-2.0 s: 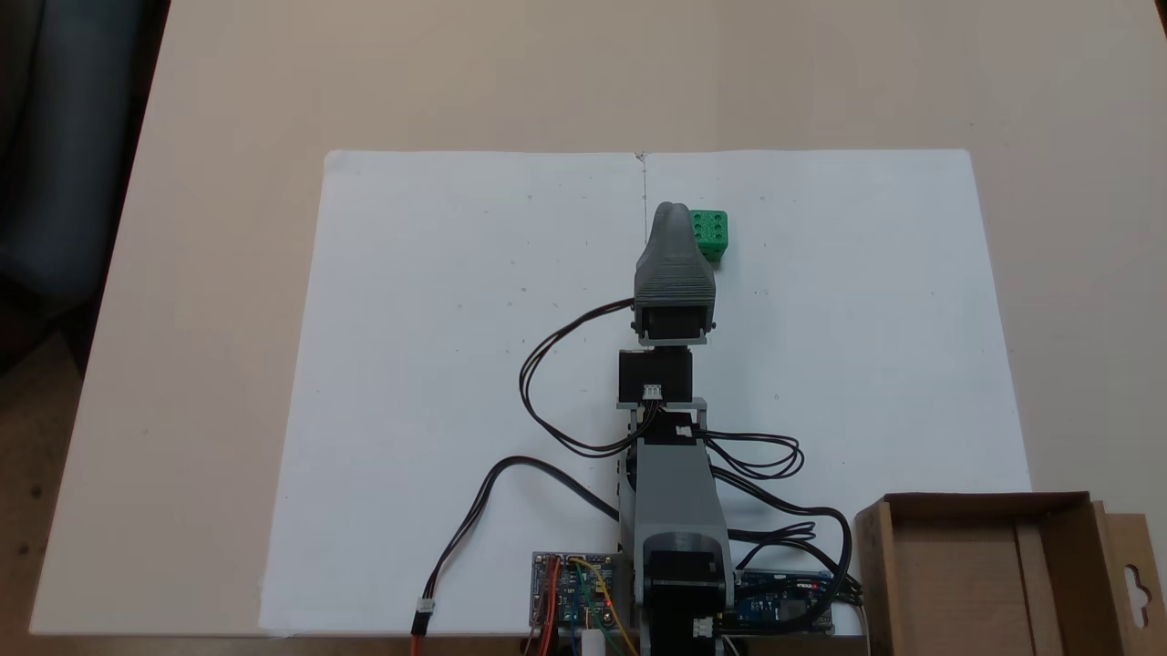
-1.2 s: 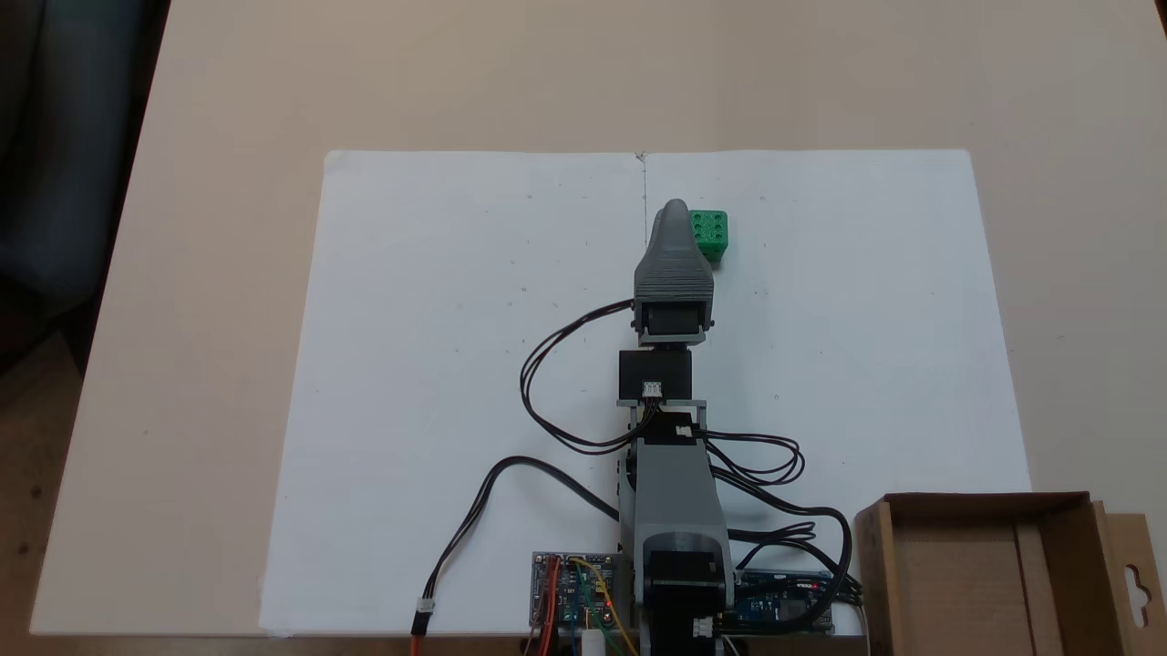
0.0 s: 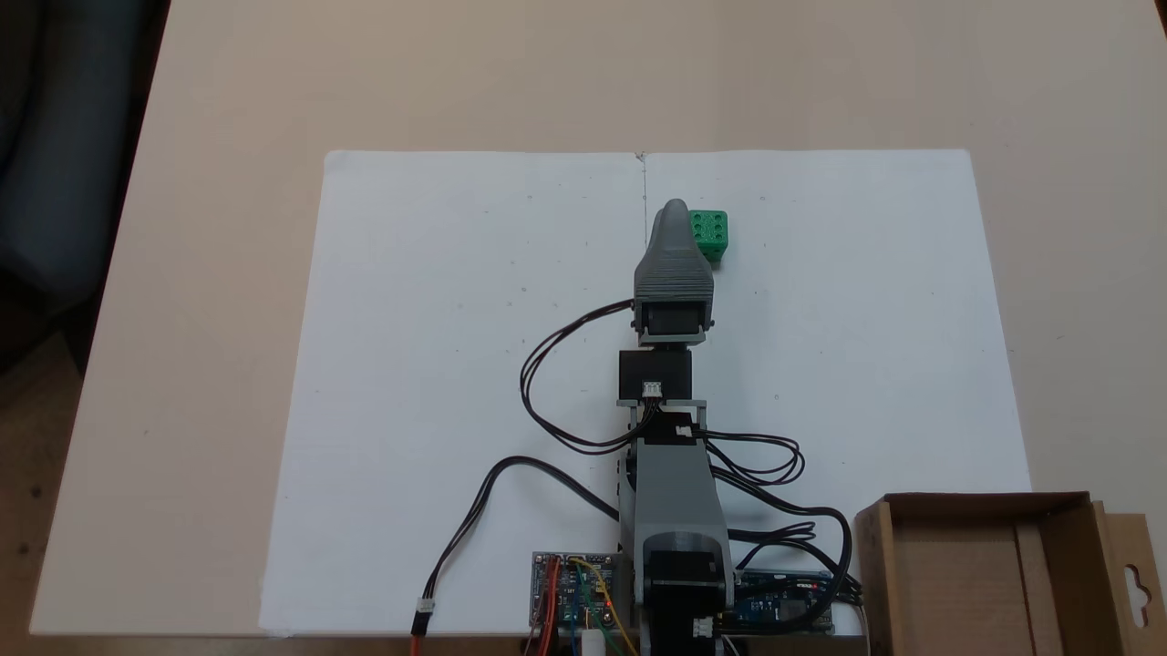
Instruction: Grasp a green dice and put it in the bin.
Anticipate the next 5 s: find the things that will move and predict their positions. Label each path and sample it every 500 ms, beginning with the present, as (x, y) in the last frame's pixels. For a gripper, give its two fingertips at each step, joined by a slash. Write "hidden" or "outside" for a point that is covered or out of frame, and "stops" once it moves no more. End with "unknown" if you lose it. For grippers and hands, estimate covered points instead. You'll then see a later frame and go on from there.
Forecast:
gray robot gripper: (677, 200)/(664, 210) (675, 184)/(671, 195) (706, 173)/(700, 182) (686, 189)/(681, 204) (682, 222)/(678, 256) (685, 208)/(681, 266) (699, 192)/(691, 264) (709, 184)/(698, 264) stops

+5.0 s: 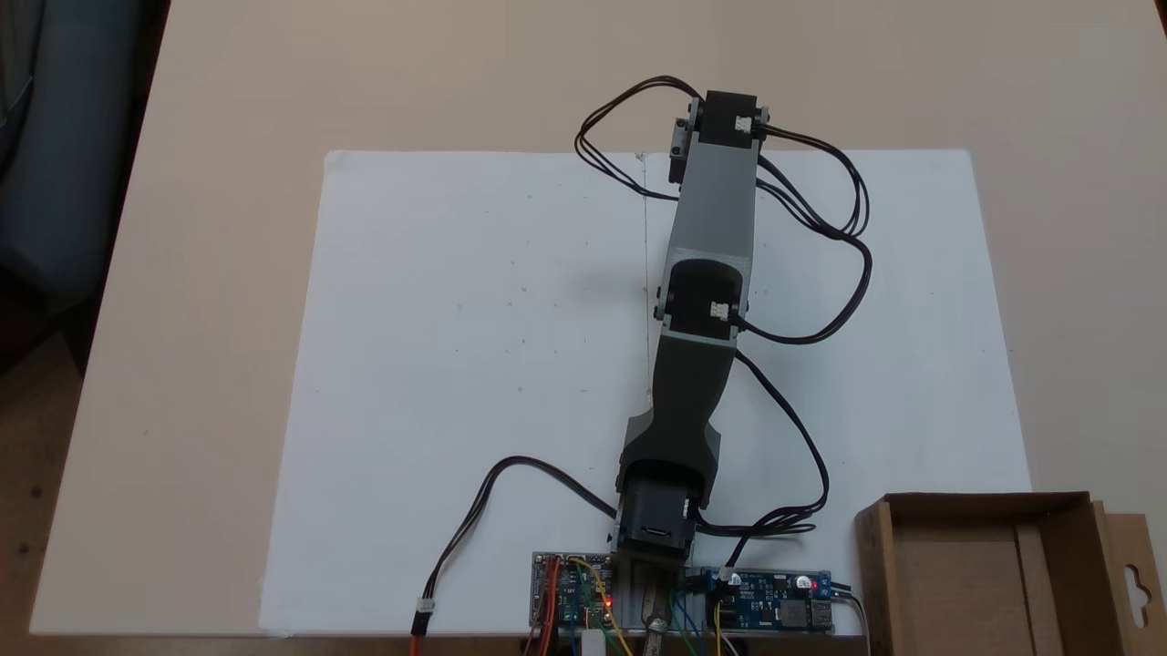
gray robot gripper: (713, 190)/(700, 259) (714, 193)/(702, 260) (716, 198)/(704, 262) (714, 205)/(702, 262) (713, 206)/(702, 262) stops

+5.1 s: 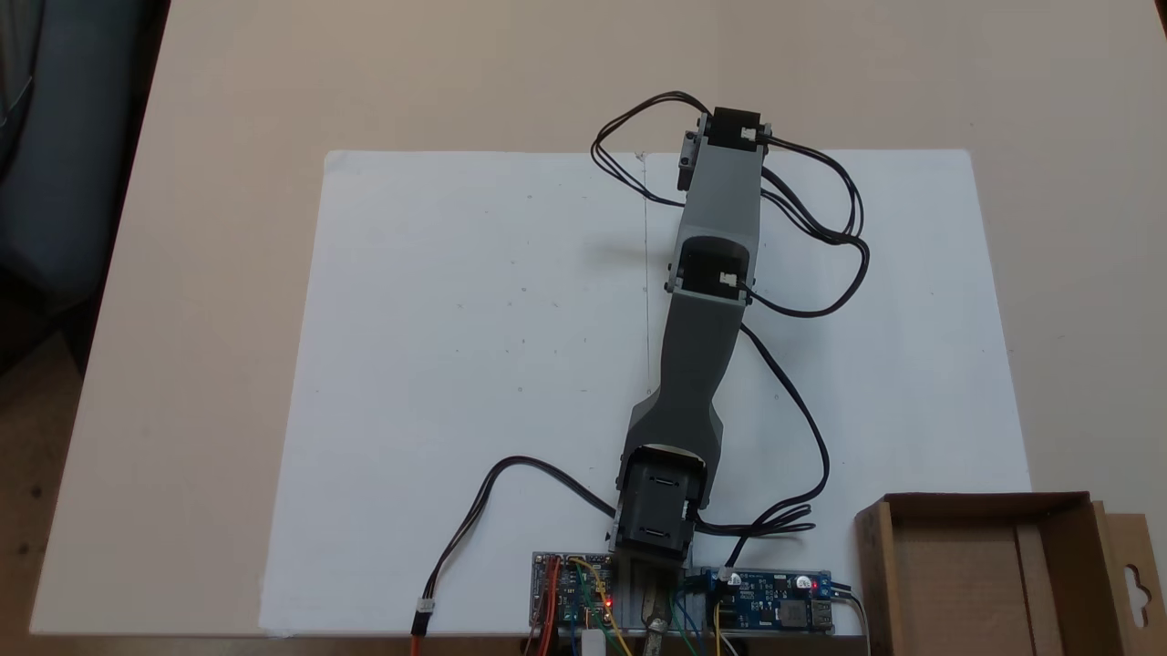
gray robot gripper: (711, 215)/(706, 251) (719, 216)/(713, 251) (733, 217)/(726, 253) (868, 217)/(846, 247) (1052, 363)/(1014, 377) (1074, 509)/(1030, 509) (1052, 574)/(1007, 565) (1052, 580)/(989, 567) (1082, 466)/(1013, 467) (987, 210)/(955, 232) (753, 60)/(742, 73)

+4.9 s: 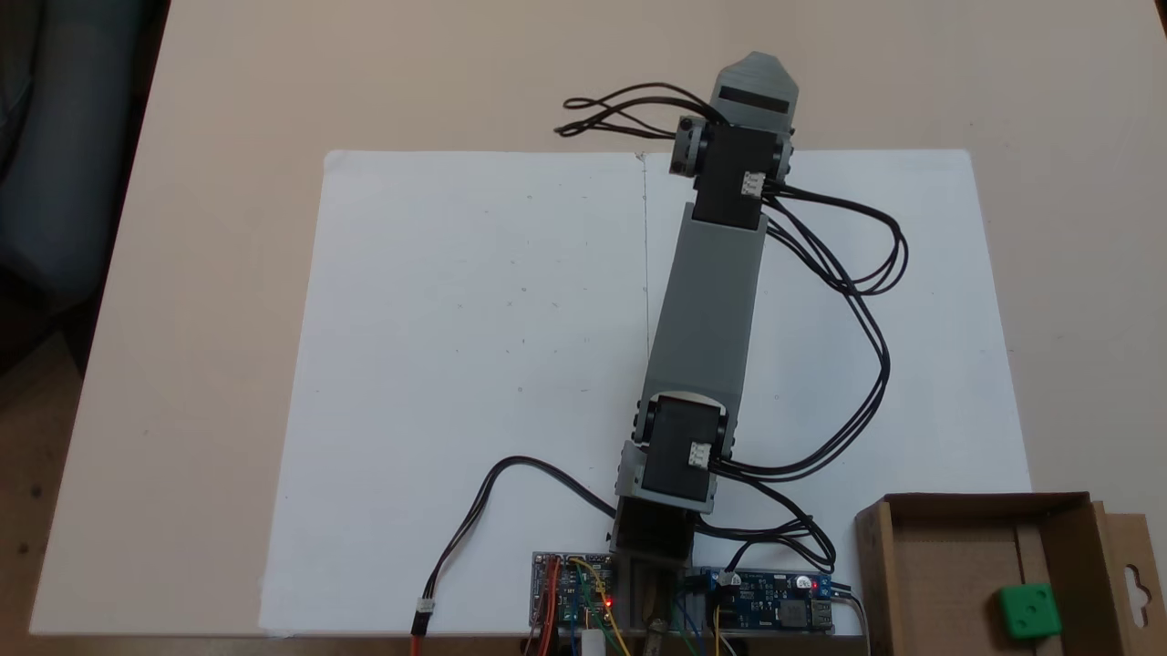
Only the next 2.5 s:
gray robot gripper: (766, 56)/(753, 69) (702, 75)/(697, 86) (686, 151)/(682, 164) (678, 202)/(674, 212) (678, 216)/(669, 232) (682, 199)/(666, 222)

